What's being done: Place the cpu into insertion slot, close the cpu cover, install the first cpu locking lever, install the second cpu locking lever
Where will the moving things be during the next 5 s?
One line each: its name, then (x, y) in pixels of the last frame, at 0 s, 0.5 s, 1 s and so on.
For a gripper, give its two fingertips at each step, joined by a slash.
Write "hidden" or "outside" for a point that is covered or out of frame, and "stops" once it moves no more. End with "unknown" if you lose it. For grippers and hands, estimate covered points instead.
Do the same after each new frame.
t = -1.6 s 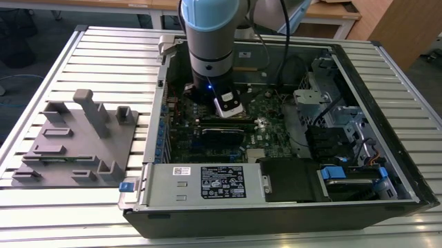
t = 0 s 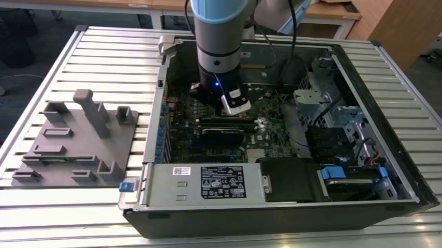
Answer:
gripper: (220, 117)/(219, 117) (222, 116)/(222, 116) (223, 115)/(223, 115) (224, 113)/(223, 113) (225, 112)/(224, 112) (228, 112)/(228, 112) stops

